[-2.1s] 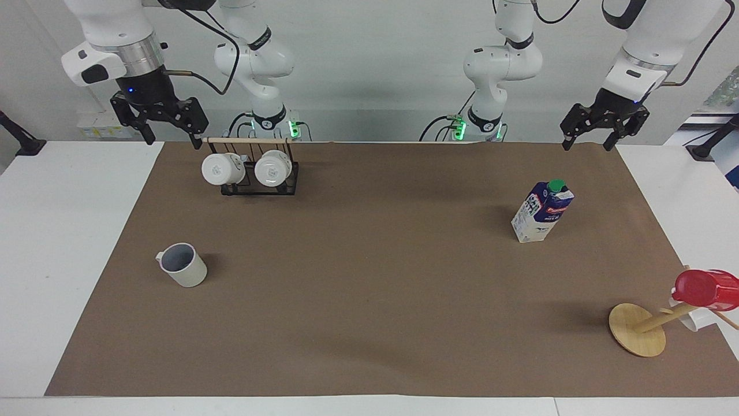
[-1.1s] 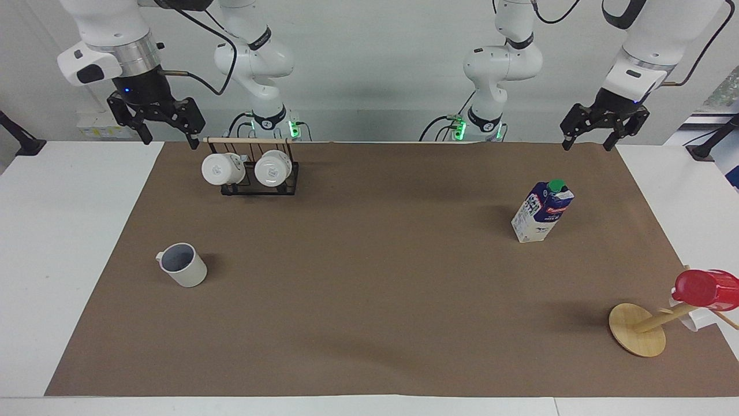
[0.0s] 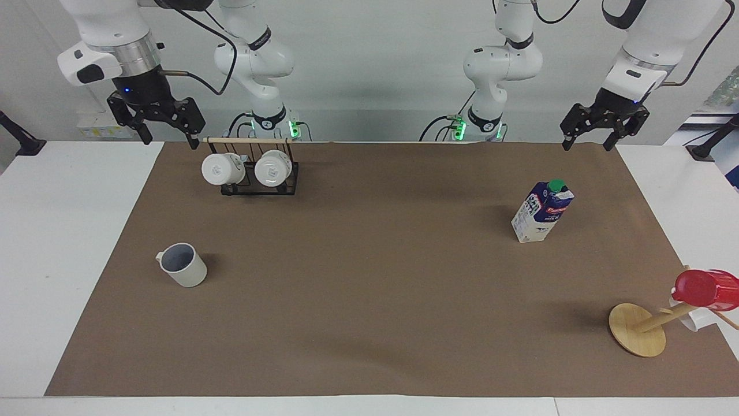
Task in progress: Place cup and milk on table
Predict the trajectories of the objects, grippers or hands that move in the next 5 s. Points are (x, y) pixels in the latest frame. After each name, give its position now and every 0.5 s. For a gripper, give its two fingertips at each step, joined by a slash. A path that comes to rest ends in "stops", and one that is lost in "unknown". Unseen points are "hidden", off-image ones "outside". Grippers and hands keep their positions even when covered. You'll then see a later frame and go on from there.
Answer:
robot's left gripper: (568, 148)/(607, 147) (568, 148)/(607, 147) (568, 148)/(607, 147) (568, 148)/(607, 147) (568, 148)/(607, 147) (568, 148)/(607, 147) (568, 148)/(607, 147) (568, 148)/(607, 147) (568, 148)/(607, 147) (566, 148)/(605, 148) (558, 160)/(595, 160)
robot's right gripper: (150, 142)/(193, 146) (150, 142)/(194, 146) (150, 142)/(194, 146) (150, 142)/(194, 146) (148, 152)/(192, 156) (154, 203)/(197, 207) (163, 245)/(204, 249) (172, 266)/(211, 270) (178, 272)/(216, 275) (181, 272)/(219, 275) (186, 268)/(221, 272)

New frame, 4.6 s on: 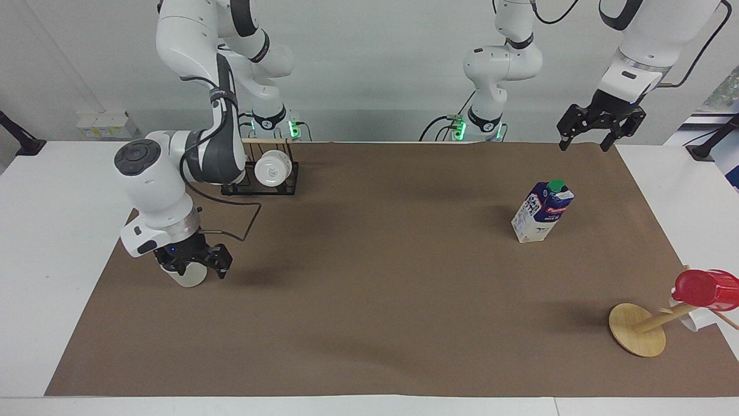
white mug with grey interior: (182, 265) (182, 265) (182, 265) (188, 267) (217, 264) (276, 250) (318, 234) (359, 216) (383, 219) stops
blue and white milk carton: (542, 211) (542, 211) (542, 211) (542, 211) (542, 211) (542, 211) (551, 205) (562, 193) (561, 193) (536, 192) (519, 190)
robot's left gripper: (565, 148)/(604, 148) (553, 171)/(589, 171) (545, 189)/(579, 189) (539, 196)/(573, 197) (544, 198)/(565, 199) (546, 199)/(563, 199) (556, 189)/(573, 190) (569, 174)/(586, 174) (569, 173)/(585, 172) (542, 172)/(559, 172) (524, 170)/(540, 170)
robot's right gripper: (184, 273)/(221, 276) (182, 264)/(217, 268) (182, 265)/(213, 269) (199, 269)/(203, 269) (226, 260)/(228, 260) (293, 243)/(295, 243) (336, 226)/(337, 226) (378, 208)/(379, 208) (402, 214)/(404, 214) (398, 218)/(399, 219) (393, 219)/(402, 220)

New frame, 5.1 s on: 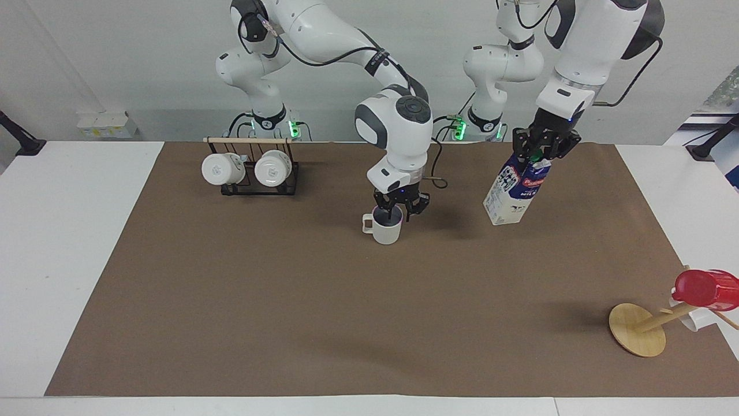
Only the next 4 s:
blue and white milk carton: (516, 190) (494, 187) (463, 191) (440, 202) (439, 208) stops
robot's left gripper: (522, 170)/(537, 170) (498, 166)/(514, 166) (466, 171)/(482, 171) (438, 189)/(453, 189) (440, 195)/(454, 195) (438, 202)/(452, 202) (432, 196)/(466, 195) (481, 172)/(518, 173) (537, 153)/(575, 155)
robot's right gripper: (391, 218)/(406, 220) (375, 210)/(409, 216) (306, 192)/(344, 200) (215, 167)/(256, 173) (202, 150)/(243, 156) (176, 138)/(218, 143) (173, 134)/(216, 140) stops

